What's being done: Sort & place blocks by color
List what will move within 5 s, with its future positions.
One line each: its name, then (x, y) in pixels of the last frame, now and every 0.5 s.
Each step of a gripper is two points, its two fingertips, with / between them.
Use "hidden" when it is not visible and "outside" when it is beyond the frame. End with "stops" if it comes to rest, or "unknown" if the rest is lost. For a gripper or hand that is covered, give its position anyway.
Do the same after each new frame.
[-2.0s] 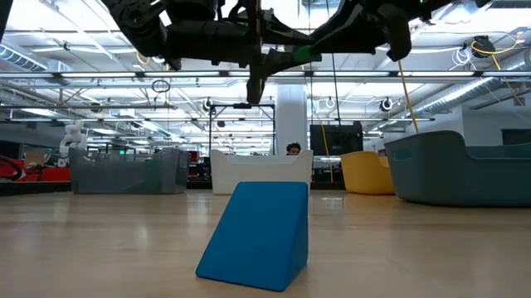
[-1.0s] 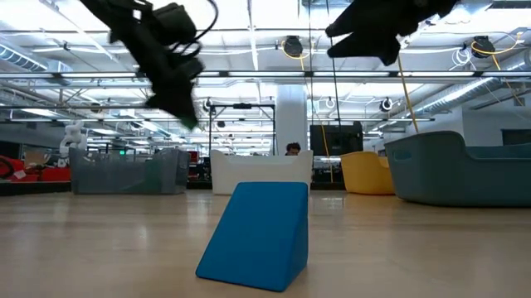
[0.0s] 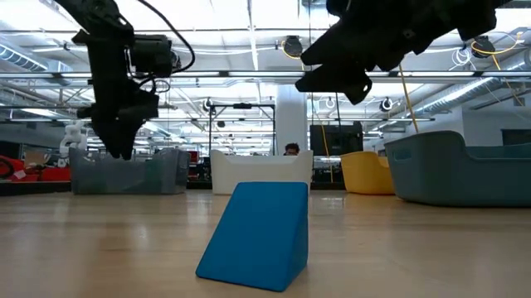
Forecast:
blue wedge block: (259, 236) (259, 236) (259, 236) (259, 236) (259, 236) (259, 236) (260, 236) (265, 238) (280, 240) (275, 234) (254, 225)
robot's left gripper: (117, 159)/(127, 161) (178, 117)/(185, 111) (197, 72)/(199, 56) (181, 19)/outside outside (193, 2)/outside stops
robot's right gripper: (299, 59)/(297, 83) outside/(283, 36) outside/(263, 34) outside/(263, 20) (347, 39)/(283, 83) (291, 81)/(245, 105) (262, 94)/(223, 121) (253, 204)/(199, 213) (222, 238)/(194, 238) (211, 241)/(198, 241) (197, 221)/(191, 223)

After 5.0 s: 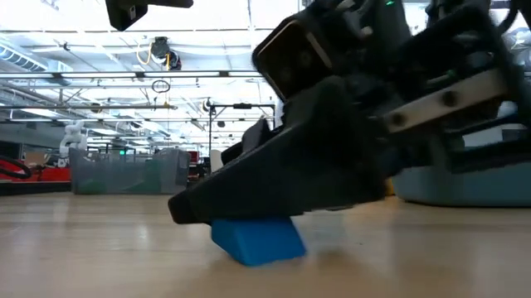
blue wedge block: (254, 225) (253, 177) (252, 129) (271, 90) (286, 103) (288, 118) (288, 132) (288, 144) hidden hidden hidden
robot's left gripper: (192, 3)/outside (190, 6)/outside (190, 6)/outside (188, 10)/outside (198, 22)/(200, 1) (202, 26)/(205, 6) (203, 25)/(206, 5) (203, 25)/(206, 5) (203, 25)/(206, 5) (203, 25)/(206, 5) (177, 17)/outside
robot's right gripper: (197, 221)/(191, 223) (204, 185)/(205, 186) (223, 137)/(225, 138) (258, 84)/(260, 84) (274, 101)/(276, 101) (279, 104)/(281, 104) (276, 120)/(278, 120) (275, 141)/(277, 141) (275, 143)/(278, 143) (273, 142)/(281, 143) (293, 95)/(300, 97)

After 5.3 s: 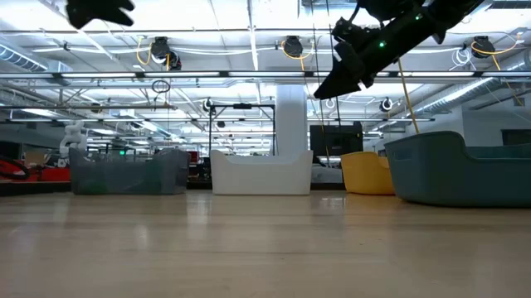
robot's left gripper: (137, 23)/(137, 9) (99, 50)/(103, 40) (106, 93)/(109, 81) (124, 116)/(121, 103) (124, 123)/(118, 111) stops
robot's right gripper: (315, 95)/(320, 97) (326, 105)/(331, 106) (330, 114)/(335, 117) (333, 93)/(335, 97) (341, 97)/(341, 101) (366, 98)/(364, 104) (369, 100)/(367, 107) stops

